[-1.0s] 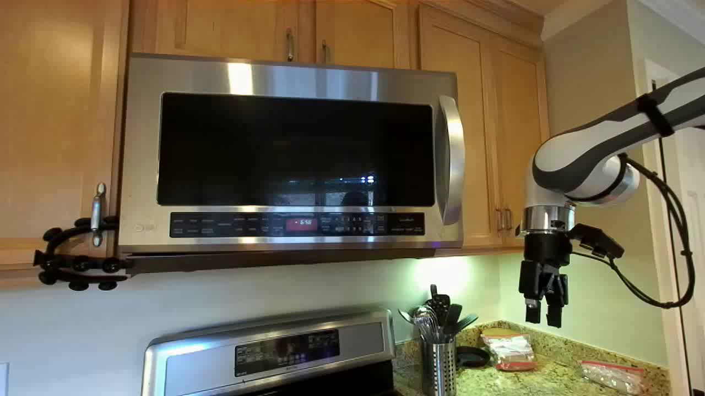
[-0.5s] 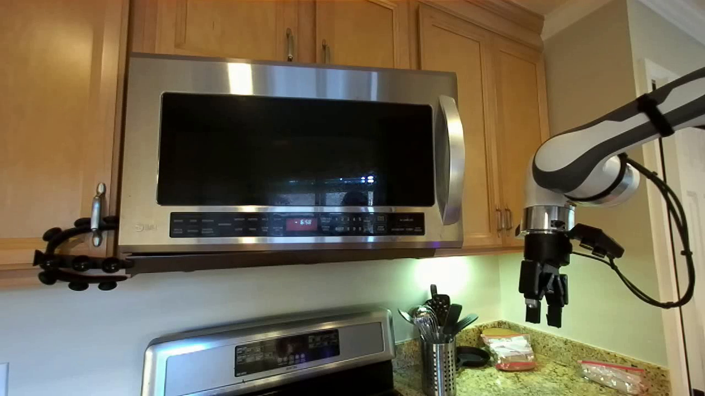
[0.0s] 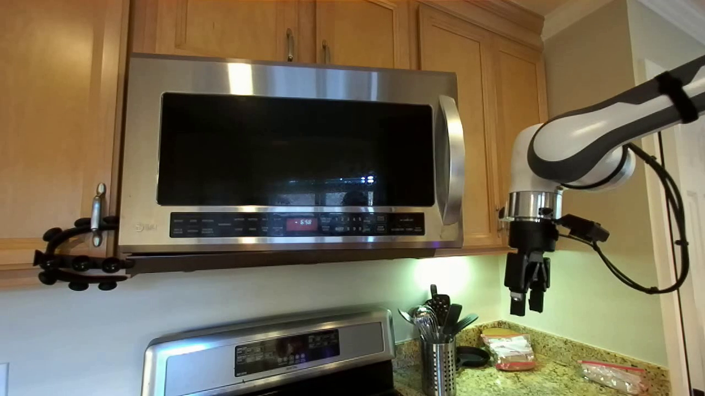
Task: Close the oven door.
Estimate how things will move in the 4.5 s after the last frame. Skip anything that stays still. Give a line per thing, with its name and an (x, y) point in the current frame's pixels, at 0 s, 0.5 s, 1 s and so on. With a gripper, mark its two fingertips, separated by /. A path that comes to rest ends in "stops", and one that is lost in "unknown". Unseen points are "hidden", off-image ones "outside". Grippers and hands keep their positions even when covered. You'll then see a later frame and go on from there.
stainless steel microwave oven door: (298, 156) (298, 156) (298, 156) (298, 157) (298, 157) (294, 160) (290, 163) stops
gripper: (536, 312)/(519, 315) (526, 286)/(511, 294) (495, 257)/(489, 261) (464, 233)/(464, 233) (446, 223)/(446, 223) (437, 228)/(436, 228) (420, 227)/(420, 227) (406, 234)/(406, 234) (403, 248)/(403, 249) (422, 258)/(422, 259)

